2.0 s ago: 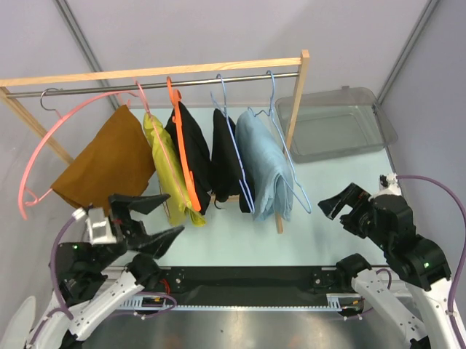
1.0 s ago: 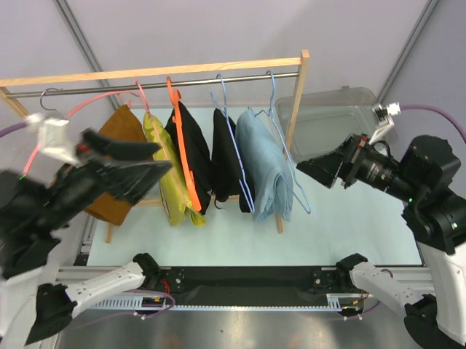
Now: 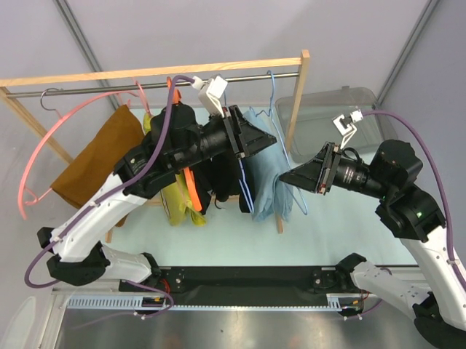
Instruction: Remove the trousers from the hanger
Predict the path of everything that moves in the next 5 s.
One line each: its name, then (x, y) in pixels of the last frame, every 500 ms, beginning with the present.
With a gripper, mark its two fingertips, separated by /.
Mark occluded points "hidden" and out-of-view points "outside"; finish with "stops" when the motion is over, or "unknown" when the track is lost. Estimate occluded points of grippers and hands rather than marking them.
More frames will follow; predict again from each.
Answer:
light blue trousers: (267, 166) (269, 166) (269, 162) (266, 154) (266, 152) (267, 155) (269, 160) (267, 160) (265, 158) (253, 145) (247, 150)
blue wire hanger: (278, 148) (282, 149) (282, 148) (276, 145) (275, 143) (276, 143) (279, 145) (278, 146) (276, 145) (270, 143) (265, 141)
robot's left gripper: (267, 138)/(275, 139) (283, 133)/(289, 132) (287, 133)/(288, 133) (281, 132)/(281, 132) (273, 135)/(283, 136) (249, 133)/(258, 139) (231, 144)/(236, 154) (225, 153)/(229, 165) (234, 156)/(238, 167) (231, 157)/(235, 167) (237, 155)/(242, 165)
robot's right gripper: (280, 176)/(281, 176) (280, 178)/(281, 177) (271, 178)/(272, 178) (267, 176)/(268, 175) (269, 172)/(270, 171) (263, 166)/(269, 164) (265, 131)/(270, 132) (263, 136)/(265, 137) (267, 144)/(267, 144) (261, 147)/(261, 146) (266, 139)/(266, 139)

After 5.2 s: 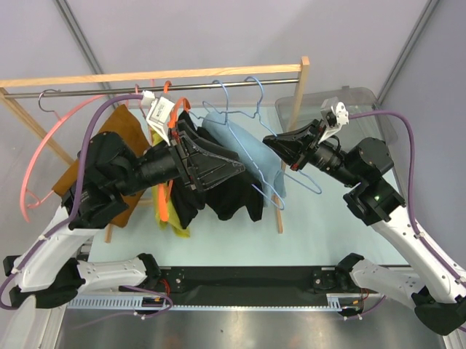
light blue trousers: (246, 155) (245, 148) (254, 148) (268, 162) (275, 174) (275, 184) (270, 193) (263, 206) (258, 204) stops
blue wire hanger: (264, 140) (265, 136) (276, 139) (288, 148) (292, 157) (293, 165) (287, 176) (276, 185) (269, 182) (269, 177) (272, 174)
blue wire hanger: (237, 149) (235, 149) (235, 150) (234, 151) (234, 150) (232, 151) (232, 151) (223, 153) (219, 153) stops
robot's left gripper: (238, 155)/(243, 165) (239, 156)/(244, 166) (251, 153)/(256, 159) (285, 152)/(294, 154) (302, 147)/(314, 148) (314, 146)/(317, 146) (316, 162)/(316, 162) (295, 166)/(295, 166) (285, 160)/(285, 160) (284, 150)/(284, 150) (288, 149)/(288, 149)
robot's right gripper: (265, 138)/(265, 138) (265, 134)/(265, 134) (284, 141)/(284, 141) (298, 149)/(298, 149) (300, 158)/(300, 158) (296, 165)/(296, 165) (306, 181)/(310, 171) (320, 213)/(333, 192) (291, 242)/(295, 211) (285, 232)/(290, 201) (285, 234)/(289, 202)

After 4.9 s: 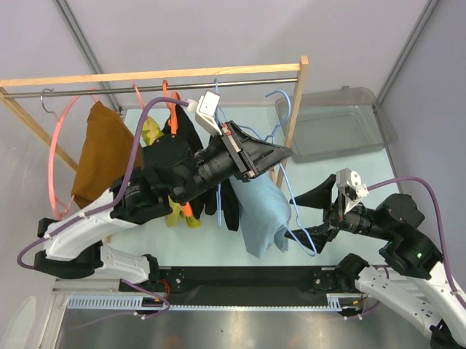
light blue trousers: (259, 201) (259, 201) (259, 199) (259, 197) (261, 195) (261, 195) (273, 198) (289, 197) (310, 183) (396, 172) (334, 176)
blue wire hanger: (272, 174) (272, 174) (270, 172) (272, 172) (275, 172) (271, 175) (264, 182) (262, 182) (256, 189) (247, 191) (244, 195)
black trousers: (222, 178) (222, 178) (222, 176) (222, 175) (222, 173) (221, 175) (224, 177) (228, 170) (229, 169) (229, 174) (229, 169)
robot's left gripper: (289, 149)/(289, 149) (288, 148)/(288, 148) (288, 148)/(288, 148) (292, 148)/(292, 148) (293, 150)/(293, 150) (287, 157)/(287, 157) (279, 168)/(279, 168) (272, 168)/(272, 168) (273, 178)/(273, 178) (268, 190)/(268, 190) (267, 203)/(267, 203)
robot's right gripper: (284, 232)/(289, 201) (287, 236)/(290, 204) (282, 219)/(288, 192) (274, 222)/(280, 195) (272, 206)/(278, 192) (276, 195)/(277, 193) (294, 185)/(295, 183) (327, 168)/(328, 165) (358, 130)/(360, 129) (431, 119)/(433, 118) (353, 140)/(356, 140)

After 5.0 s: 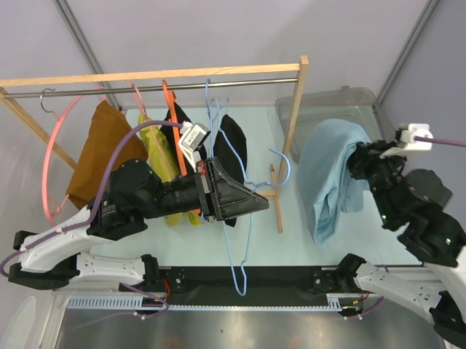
light blue trousers: (333, 177) (340, 156) (372, 134) (343, 125) (331, 129) (326, 130) stops
blue wire hanger: (245, 195) (236, 196) (239, 196) (251, 195) (256, 193) (258, 194) (257, 199) (247, 183) (247, 173) (252, 169) (272, 171)
robot's left gripper: (267, 203)/(267, 203) (265, 218)/(265, 218) (262, 231)/(262, 231) (278, 236)/(278, 236) (285, 231)/(285, 231) (290, 227)/(290, 227) (290, 213)/(290, 213) (285, 175)/(285, 175) (292, 157)/(292, 157) (300, 153)/(300, 153) (305, 164)/(310, 166)
robot's right gripper: (353, 140)/(356, 140) (366, 117)/(370, 118) (395, 95)/(398, 96) (353, 86)/(356, 86) (308, 111)/(321, 111) (320, 124)/(344, 131) (296, 197)/(315, 194) (295, 232)/(301, 219) (293, 231)/(291, 215) (282, 231)/(281, 226) (286, 235)/(286, 235)

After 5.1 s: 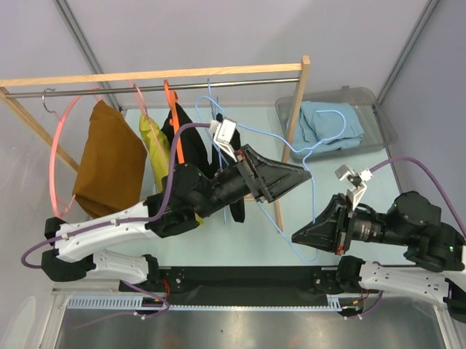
blue wire hanger: (275, 171) (305, 173) (296, 154) (271, 142) (262, 141) (271, 138) (281, 136) (283, 135) (281, 137) (284, 140) (277, 142)
blue wire hanger: (217, 151) (217, 151) (217, 151) (214, 151) (213, 151) (215, 151) (216, 151) (218, 151) (219, 151) (221, 150) (226, 148)
robot's left gripper: (303, 169)/(308, 173) (256, 192)/(250, 207) (199, 183)/(201, 191) (185, 187)/(189, 193) (186, 190)/(190, 197) (188, 193)/(193, 200) (208, 185)/(218, 191) (205, 163)/(221, 167) (222, 163)/(236, 165) (221, 154)/(233, 154) (229, 151)/(238, 151)
robot's right gripper: (290, 236)/(290, 236) (319, 236)/(320, 236) (305, 211)/(305, 211) (276, 204)/(276, 204) (267, 186)/(267, 186) (272, 174)/(272, 174) (272, 181)/(281, 178) (282, 190)/(306, 181) (314, 198)/(334, 188) (308, 206)/(326, 195) (296, 204)/(312, 193)

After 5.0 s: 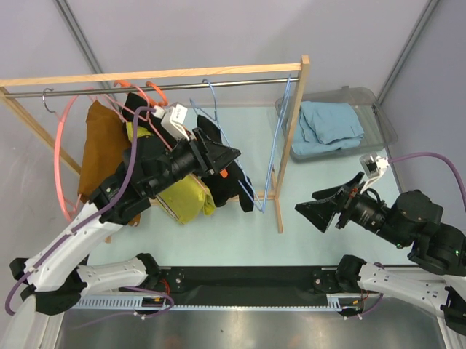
blue wire hanger: (277, 142) (282, 140) (283, 138) (284, 136) (287, 135) (284, 136) (286, 143) (280, 141) (279, 142) stops
black trousers: (225, 164) (224, 166) (225, 161) (224, 157) (227, 157) (234, 153) (229, 170) (227, 197) (224, 223) (224, 233) (210, 231)
blue wire hanger: (226, 148) (229, 146) (228, 146) (227, 145) (230, 148) (234, 152) (229, 162) (220, 166) (217, 187) (209, 194) (191, 190)
robot's left gripper: (230, 151)/(238, 151) (239, 147)/(245, 146) (242, 145)/(245, 144) (245, 144)/(245, 144) (249, 150)/(249, 150) (251, 154)/(251, 154) (244, 167)/(244, 167) (236, 182)/(236, 182) (232, 198)/(232, 198) (225, 199)/(225, 199) (212, 190)/(212, 190)
robot's right gripper: (295, 204)/(312, 193) (294, 201)/(311, 192) (296, 202)/(312, 193) (295, 203)/(311, 194) (292, 202)/(309, 192) (288, 198)/(305, 189) (288, 195)/(306, 186) (278, 196)/(296, 182) (274, 220)/(281, 191) (235, 238)/(243, 204) (221, 246)/(236, 210)

